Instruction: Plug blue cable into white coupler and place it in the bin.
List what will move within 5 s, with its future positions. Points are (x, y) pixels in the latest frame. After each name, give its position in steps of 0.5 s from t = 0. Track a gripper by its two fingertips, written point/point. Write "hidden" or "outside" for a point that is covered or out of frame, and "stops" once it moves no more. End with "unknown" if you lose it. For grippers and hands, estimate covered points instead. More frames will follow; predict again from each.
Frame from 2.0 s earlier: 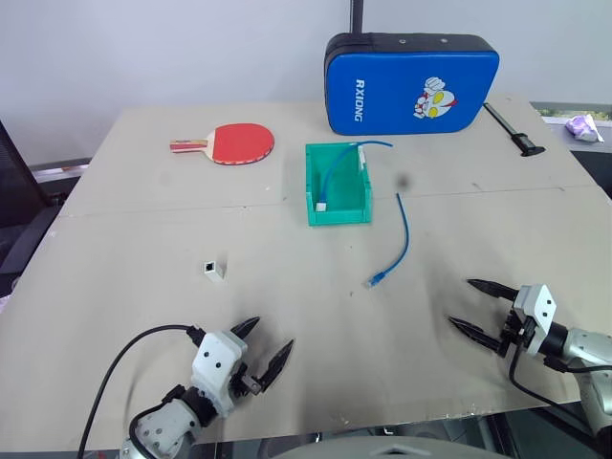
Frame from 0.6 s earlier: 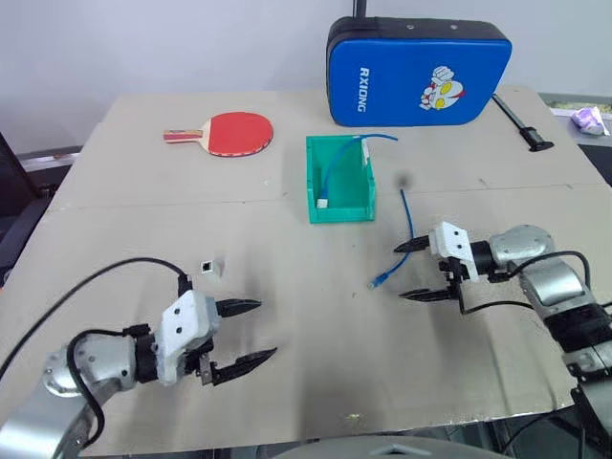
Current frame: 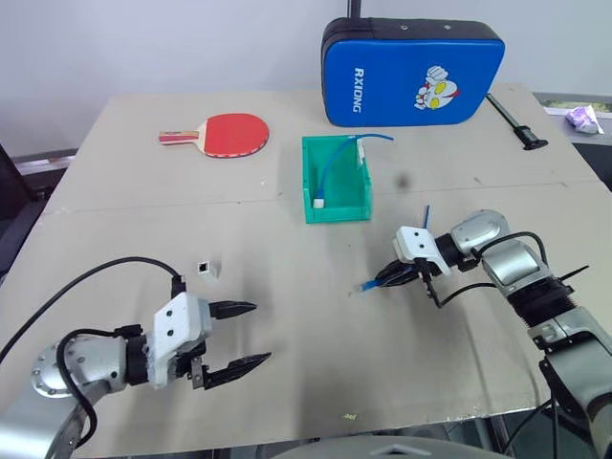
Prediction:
blue ethernet cable: (408, 254) (371, 258) (376, 258) (373, 257) (375, 257) (385, 245) (400, 224) (411, 219) (404, 219) (409, 214) (405, 213)
left gripper: (257, 306)/(272, 353) (255, 290)/(273, 333) (292, 254)/(307, 290) (318, 257)/(320, 294) (321, 260)/(324, 283) (339, 258)/(341, 268) (369, 248)/(370, 251) (377, 250)/(378, 252) (379, 243)/(380, 246) (380, 242)/(381, 245) (379, 237)/(380, 240)
right gripper: (375, 278)/(378, 285) (333, 256)/(334, 276) (370, 247)/(367, 292) (418, 256)/(403, 302) (419, 252)/(404, 299) (405, 246)/(392, 282) (382, 236)/(371, 255) (376, 222)/(372, 227) (362, 232)/(355, 241) (371, 214)/(367, 219) (366, 220)/(362, 225)

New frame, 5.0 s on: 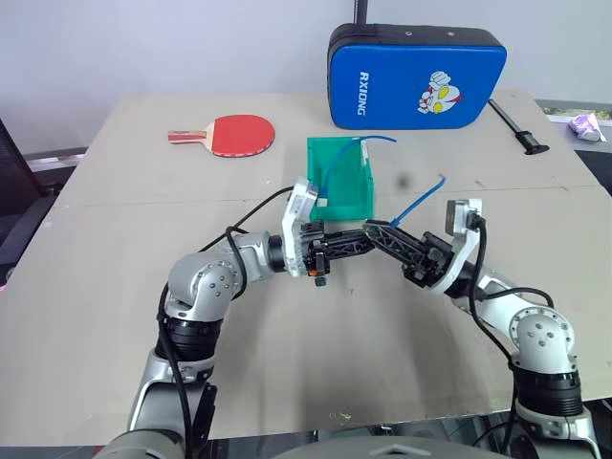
blue ethernet cable: (405, 213) (407, 211) (407, 212) (399, 217) (401, 215) (405, 215) (412, 211) (440, 186) (421, 184) (414, 186) (406, 186)
white coupler: hidden hidden hidden hidden hidden hidden hidden (217, 264) (217, 264) (217, 264) (243, 257)
left gripper: (379, 237)/(380, 240) (379, 239)/(380, 242) (379, 241)/(380, 244) (376, 243)/(377, 245) (376, 242)/(377, 245) (379, 243)/(380, 246) (373, 242)/(379, 249) (333, 228)/(368, 253) (187, 287)/(242, 281) (194, 265)/(235, 259) (238, 254)/(254, 254)
right gripper: (366, 220)/(362, 225) (367, 220)/(364, 224) (371, 218)/(368, 222) (384, 209)/(381, 213) (382, 216)/(378, 220) (376, 221)/(372, 225) (383, 217)/(379, 221) (409, 190)/(405, 195) (379, 206)/(374, 212) (364, 216)/(360, 224) (358, 219)/(353, 226)

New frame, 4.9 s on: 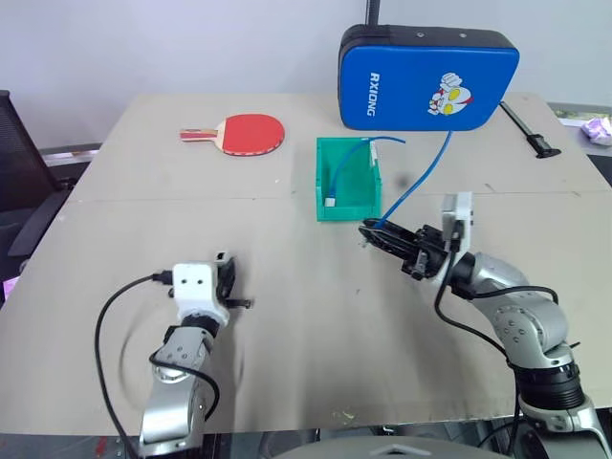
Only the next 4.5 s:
blue ethernet cable: (415, 186) (368, 183) (369, 185) (379, 186) (375, 187) (370, 185) (365, 191) (370, 189) (361, 119) (348, 138)
white coupler: (222, 261) (330, 243) (338, 249) (338, 249) (338, 249) (338, 250) (338, 256) (340, 247) (326, 194) (325, 198)
left gripper: (216, 258)/(232, 256) (325, 239)/(339, 243) (335, 244)/(350, 249) (335, 244)/(351, 249) (335, 245)/(350, 249) (335, 246)/(349, 250) (334, 251)/(348, 256) (318, 252)/(341, 266) (283, 221)/(313, 240) (270, 197)/(301, 211)
right gripper: (363, 220)/(359, 228) (337, 215)/(331, 222) (335, 219)/(329, 226) (342, 221)/(336, 228) (339, 223)/(334, 230) (338, 225)/(332, 231) (336, 234)/(330, 240) (339, 225)/(333, 231) (325, 161)/(318, 168) (321, 153)/(315, 157)

